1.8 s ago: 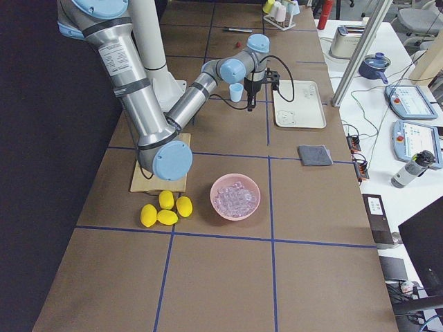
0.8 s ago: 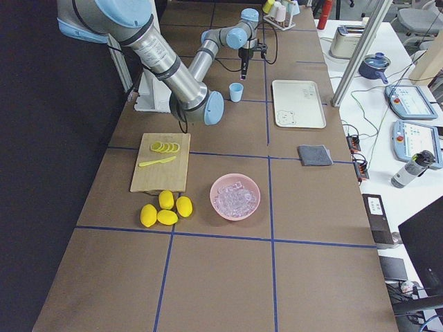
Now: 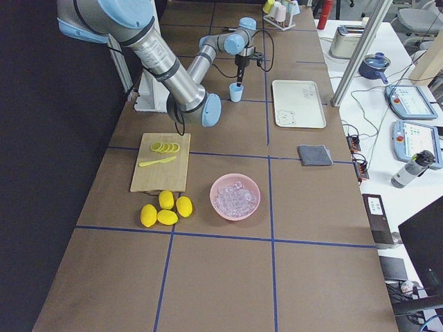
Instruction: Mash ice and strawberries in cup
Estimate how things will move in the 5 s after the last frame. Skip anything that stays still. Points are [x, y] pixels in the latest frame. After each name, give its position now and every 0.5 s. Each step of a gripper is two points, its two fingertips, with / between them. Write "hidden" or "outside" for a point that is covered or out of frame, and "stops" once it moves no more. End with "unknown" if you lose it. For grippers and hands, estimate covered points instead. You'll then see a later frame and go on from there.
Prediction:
robot's left gripper: outside outside outside outside outside [254, 2]/[253, 7] [247, 18]/[247, 24] [239, 32]/[240, 39] [237, 38]/[238, 45] [238, 40]/[239, 47] [239, 42]/[239, 48]
robot's right gripper: [238, 84]/[238, 86] [238, 85]/[237, 87] [237, 83]/[236, 88] [237, 78]/[236, 87] [242, 71]/[241, 82] [255, 82]/[256, 95] [265, 118]/[269, 133] [268, 145]/[274, 163] [266, 152]/[271, 171] stops

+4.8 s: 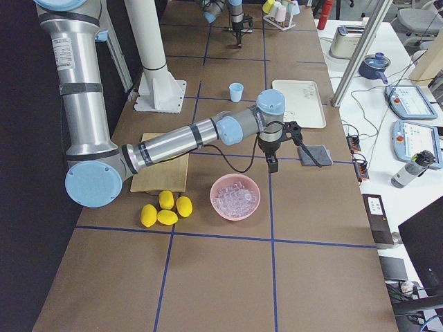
red strawberry: [237, 45] [237, 45] [238, 44] [239, 41] [240, 38] [244, 45] [247, 52] [246, 60] [243, 70] [239, 80] hidden
robot's left gripper: [239, 42]/[239, 48] [238, 42]/[239, 48] [238, 42]/[239, 47] [239, 43]/[239, 46] [240, 38]/[240, 40] [250, 38]/[250, 41] [251, 48]/[253, 50] [246, 67]/[248, 69] [242, 77]/[243, 79] [239, 79]/[241, 82] [239, 79]/[241, 82]
robot's right gripper: [266, 153]/[271, 172] [266, 153]/[271, 171] [265, 153]/[271, 172] [265, 154]/[270, 173] [259, 165]/[264, 185] [248, 190]/[254, 212] [239, 205]/[246, 229] [236, 205]/[241, 230] stops

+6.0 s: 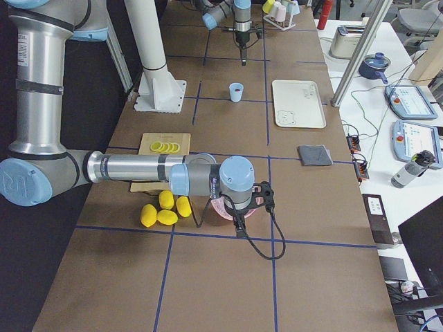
robot's left gripper: [242, 58]/[244, 65] [252, 33]/[251, 40] [251, 14]/[249, 20] [249, 18]/[247, 24] [248, 21]/[247, 27] [247, 23]/[247, 29] [244, 27]/[244, 32] [243, 27]/[243, 33] [243, 29]/[242, 34] [242, 30]/[241, 34] [243, 29]/[242, 31]

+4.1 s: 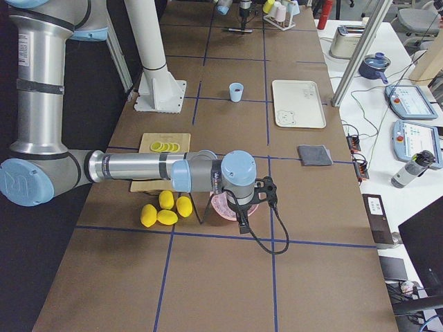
metal muddler with black tip: [237, 30] [239, 27] [241, 25] [246, 22] [255, 19] [255, 28] [253, 42] [249, 45] [244, 43] [242, 49] [241, 56]
robot's left gripper: [243, 29]/[242, 34] [242, 30]/[241, 34] [243, 28]/[242, 30] [250, 20]/[250, 22] [263, 16]/[261, 18] [264, 35]/[261, 37] [258, 48]/[256, 50] [257, 41]/[255, 42] [251, 36]/[249, 38] [242, 40]/[240, 42] [245, 49]/[242, 50]
robot's right gripper: [238, 203]/[243, 227] [239, 202]/[244, 227] [240, 201]/[245, 225] [241, 199]/[246, 224] [241, 195]/[246, 220] [241, 193]/[247, 218] [242, 192]/[248, 216] [243, 188]/[248, 213] [244, 185]/[249, 209] stops

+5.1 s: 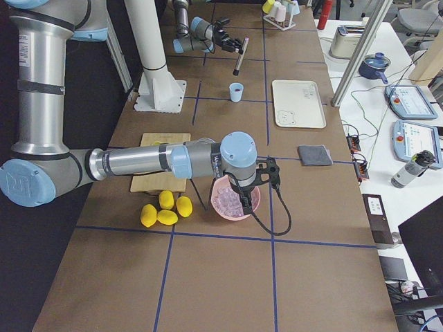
metal muddler with black tip: [241, 57] [245, 60] [244, 63] [244, 66] [243, 69] [243, 71] [242, 73] [242, 74] [242, 76] stops
robot's left gripper: [246, 50]/[243, 51] [251, 54]/[248, 56] [252, 58]/[249, 59] [252, 60]/[249, 62] [250, 62]/[247, 63] [248, 65]/[245, 66] [248, 66]/[245, 68] [248, 67]/[245, 69] [248, 69]/[245, 71] stops

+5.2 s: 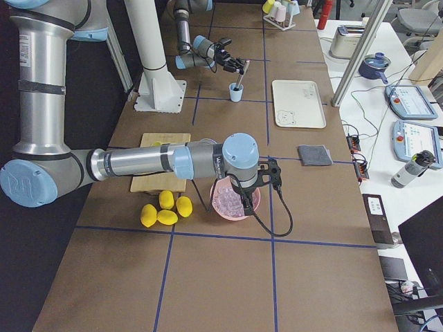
metal muddler with black tip: [242, 78] [244, 66] [246, 55] [249, 45] [257, 45] [262, 44] [254, 39] [247, 34] [240, 30] stops
robot's left gripper: [247, 71]/[244, 73] [247, 66]/[245, 67] [250, 50]/[247, 52] [258, 38]/[255, 38] [271, 40]/[269, 40] [270, 42]/[269, 42] [261, 34]/[261, 34] [251, 30]/[252, 31] [243, 31]/[243, 32] [240, 30]/[239, 31] [241, 26]/[240, 28]
robot's right gripper: [244, 185]/[248, 209] [244, 185]/[248, 209] [244, 185]/[249, 210] [245, 185]/[249, 210] [246, 185]/[251, 209] [250, 181]/[255, 205] stops

